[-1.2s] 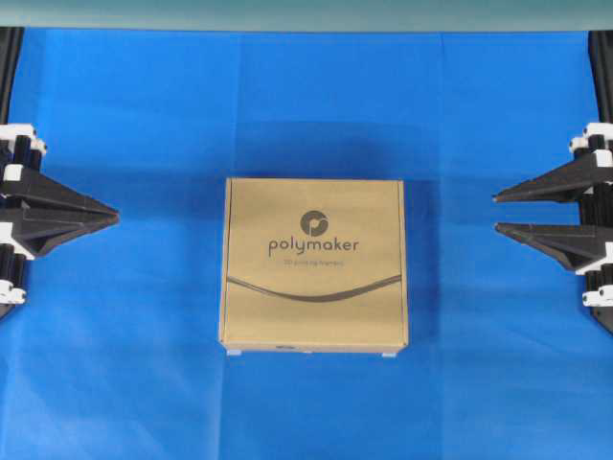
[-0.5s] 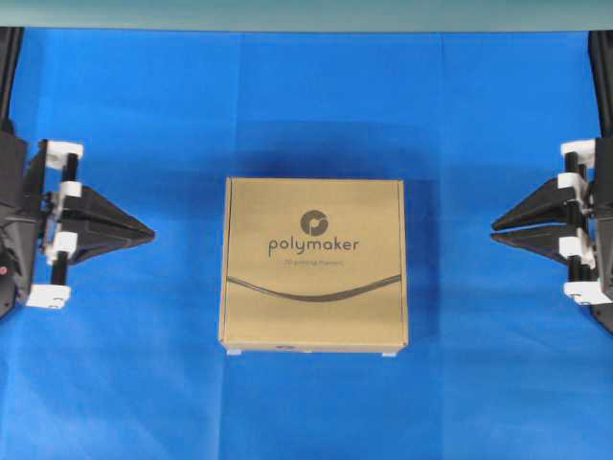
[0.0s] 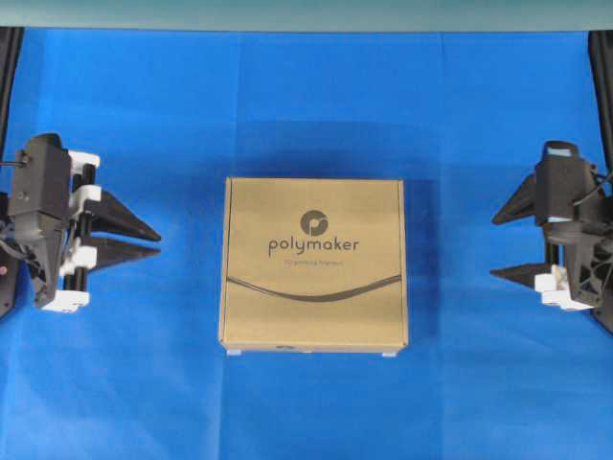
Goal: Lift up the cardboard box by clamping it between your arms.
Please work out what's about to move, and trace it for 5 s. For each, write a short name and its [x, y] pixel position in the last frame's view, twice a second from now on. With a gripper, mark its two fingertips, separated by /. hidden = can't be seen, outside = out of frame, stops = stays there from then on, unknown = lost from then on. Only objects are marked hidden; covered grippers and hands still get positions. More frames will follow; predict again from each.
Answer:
brown Polymaker cardboard box: [314, 265] [314, 265] [314, 265] [314, 265] [314, 265] [311, 266] [310, 252] [314, 232] [321, 208] [326, 195] [328, 200]
left gripper: [160, 239]/[159, 251] [175, 231]/[175, 283] [198, 240]/[200, 288] [216, 243]/[216, 289] [227, 243]/[226, 289] [228, 243]/[226, 289] [220, 226]/[217, 277] [211, 200]/[208, 257] [202, 165]/[199, 230] [199, 146]/[195, 216] [204, 154]/[200, 222]
right gripper: [492, 221]/[489, 272] [480, 230]/[480, 276] [443, 235]/[444, 281] [410, 238]/[410, 283] [399, 241]/[400, 288] [395, 242]/[395, 289] [403, 225]/[404, 276] [419, 200]/[420, 257] [442, 169]/[444, 235] [454, 152]/[457, 223] [451, 159]/[454, 227]

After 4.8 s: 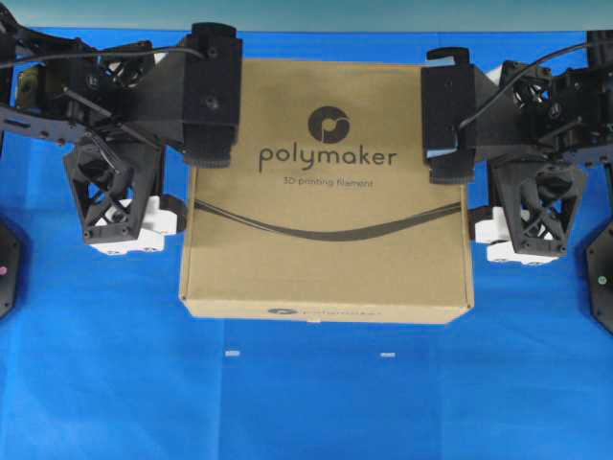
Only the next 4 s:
brown Polymaker cardboard box: [328, 194] [327, 209] [320, 232] [313, 247] [315, 254] [315, 259] stops
left gripper: [199, 145]/[195, 215] [210, 168]/[206, 233] [221, 200]/[218, 257] [223, 221]/[220, 271] [229, 229]/[227, 277] [233, 235]/[230, 281] [232, 234]/[229, 280] [223, 233]/[221, 279] [185, 227]/[184, 276]
right gripper: [455, 151]/[458, 222] [444, 172]/[446, 236] [421, 205]/[422, 260] [404, 223]/[405, 273] [400, 231]/[401, 279] [398, 237]/[399, 284] [399, 239]/[400, 285] [421, 239]/[422, 284] [446, 232]/[447, 278]

